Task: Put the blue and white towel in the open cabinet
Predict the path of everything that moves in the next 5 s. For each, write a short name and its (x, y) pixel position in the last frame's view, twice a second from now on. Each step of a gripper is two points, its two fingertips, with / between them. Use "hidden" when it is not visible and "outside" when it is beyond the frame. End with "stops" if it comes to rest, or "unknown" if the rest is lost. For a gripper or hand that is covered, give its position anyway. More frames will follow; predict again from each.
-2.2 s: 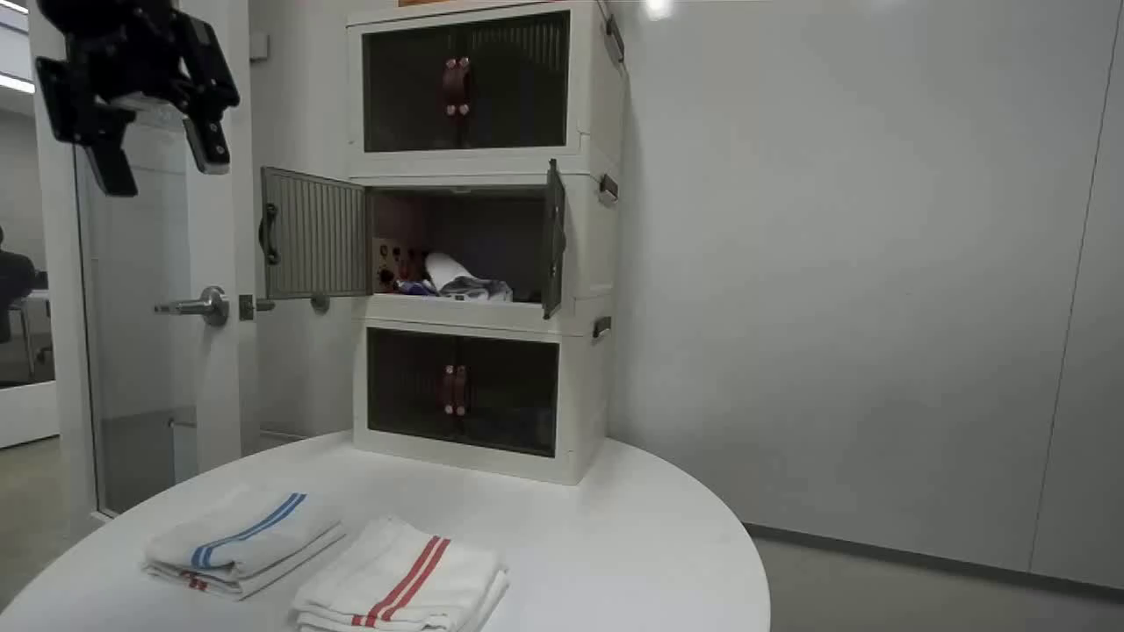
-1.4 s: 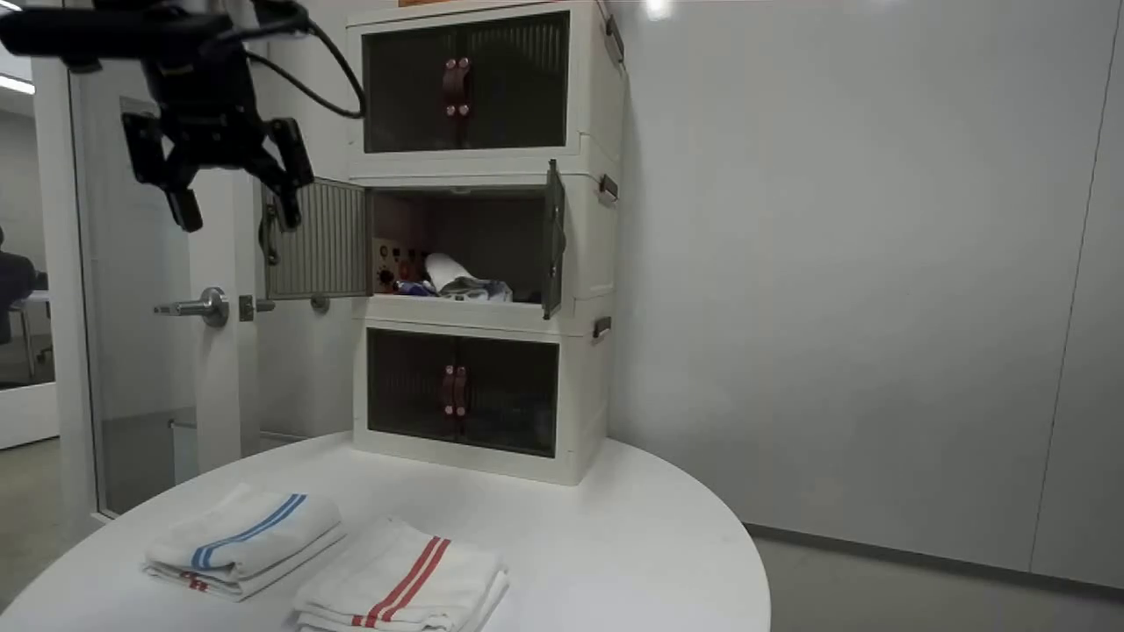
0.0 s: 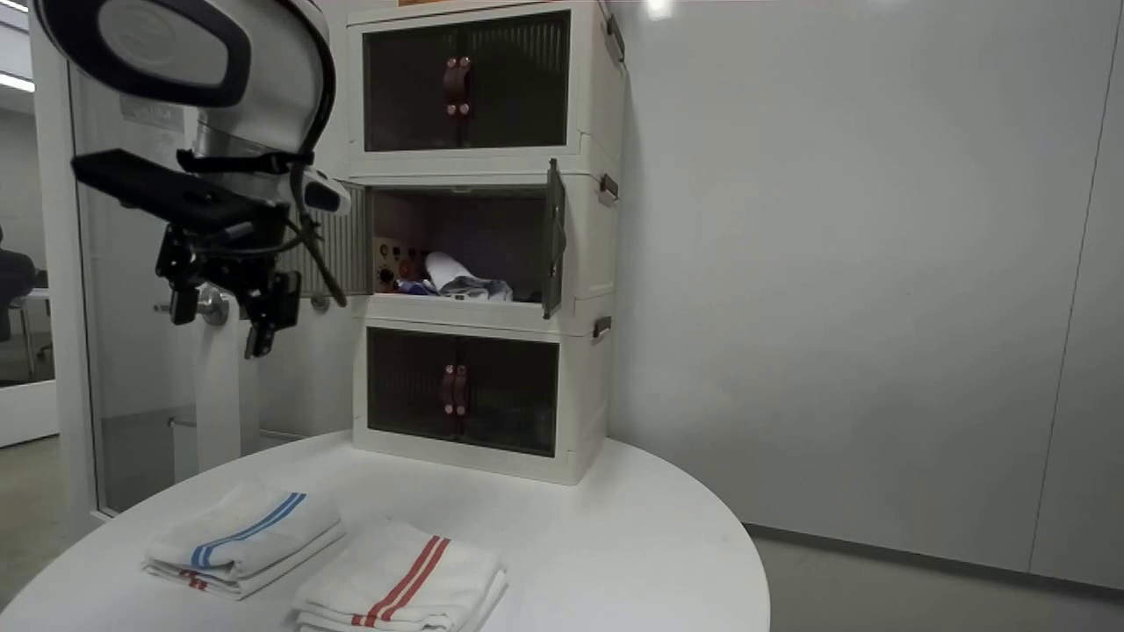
white towel with blue stripes: (244, 532) (244, 532) (244, 532) (244, 532) (244, 532) (244, 532) (240, 530) (234, 527) (228, 525) (236, 514) (246, 504)
white towel with red stripes: (246, 551) (246, 551) (246, 551) (246, 551) (246, 551) (246, 551) (242, 549) (237, 547) (232, 544) (237, 532) (247, 521)
gripper: (256, 357)/(188, 326) (238, 437)/(181, 401) (292, 480)/(236, 447) (333, 493)/(282, 460) (352, 520)/(297, 492) (345, 535)/(287, 509) (325, 548)/(268, 522) (309, 547)/(276, 531) (296, 531)/(282, 524) (300, 510)/(291, 506) (308, 494)/(296, 488)

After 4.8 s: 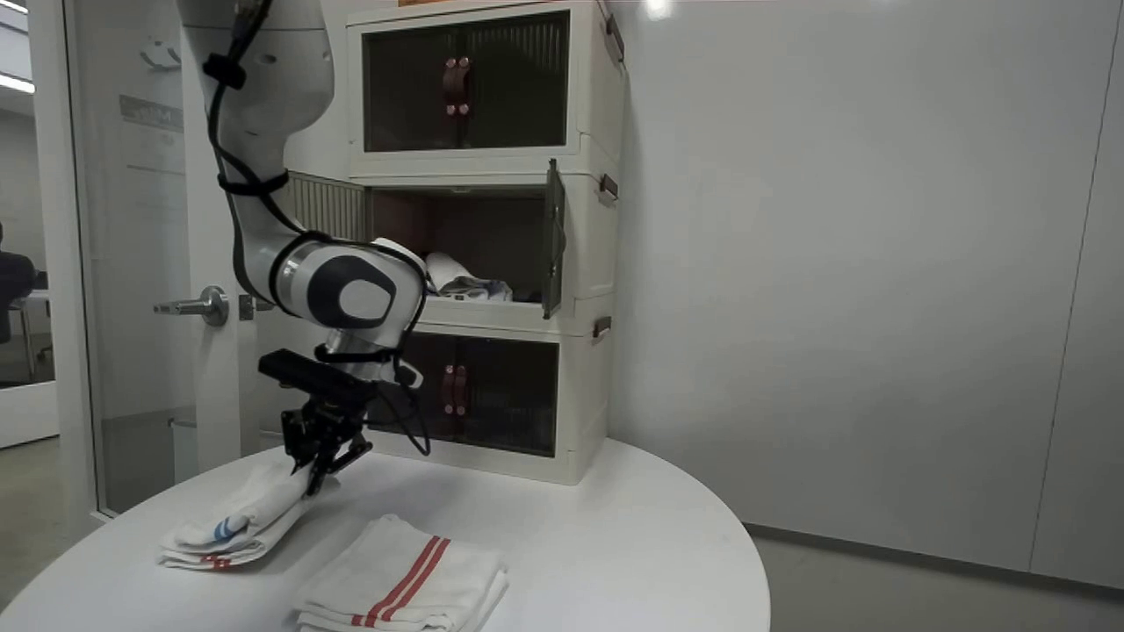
white towel with blue stripes: (248, 504) (244, 505) (239, 513) (237, 516) (246, 492) (261, 463) (252, 488) (247, 506) (249, 512) (250, 518) (252, 522)
white towel with red stripes: (248, 521) (246, 521) (241, 528) (239, 531) (254, 511) (280, 486) (267, 509) (259, 525) (261, 534) (267, 544) (269, 548)
gripper: (306, 497)/(298, 493) (301, 494)/(293, 490) (305, 499)/(281, 488) (294, 497)/(288, 494) (300, 463)/(294, 460) (296, 420)/(290, 417) (293, 450)/(286, 447) (294, 484)/(284, 480) (298, 486)/(275, 476) (285, 485)/(276, 481) (288, 490)/(267, 482)

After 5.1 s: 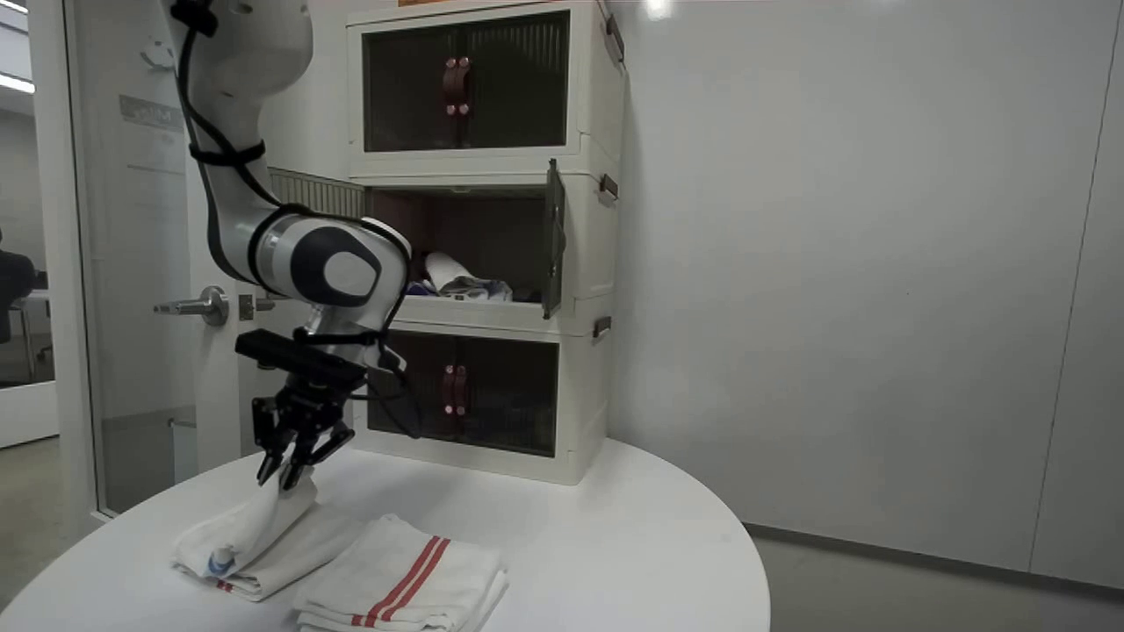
white towel with blue stripes: (253, 523) (256, 522) (293, 459) (344, 382) (407, 314) (445, 285) (484, 256) (510, 240) (512, 250) (514, 260) (513, 263)
gripper: (284, 492)/(267, 485) (279, 489)/(272, 486) (324, 409)/(318, 408) (344, 347)/(338, 346) (418, 269)/(412, 270) (473, 206)/(469, 207) (507, 180)/(503, 182) (520, 214)/(517, 217) (539, 222)/(536, 224) (530, 236)/(527, 238) (516, 237)/(513, 238)

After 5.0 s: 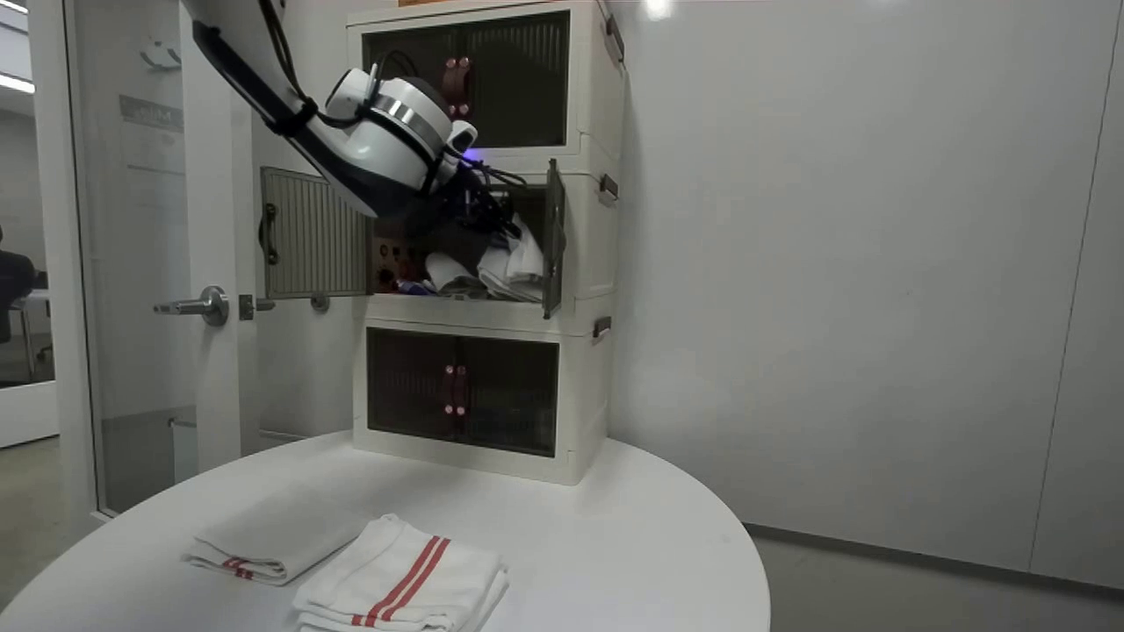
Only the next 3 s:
gripper: (516, 237)/(513, 238) (521, 245)/(514, 248) (536, 247)/(509, 258) (534, 239)/(498, 252) (478, 237)/(436, 243) (406, 265)/(356, 262) (376, 277)/(325, 267)

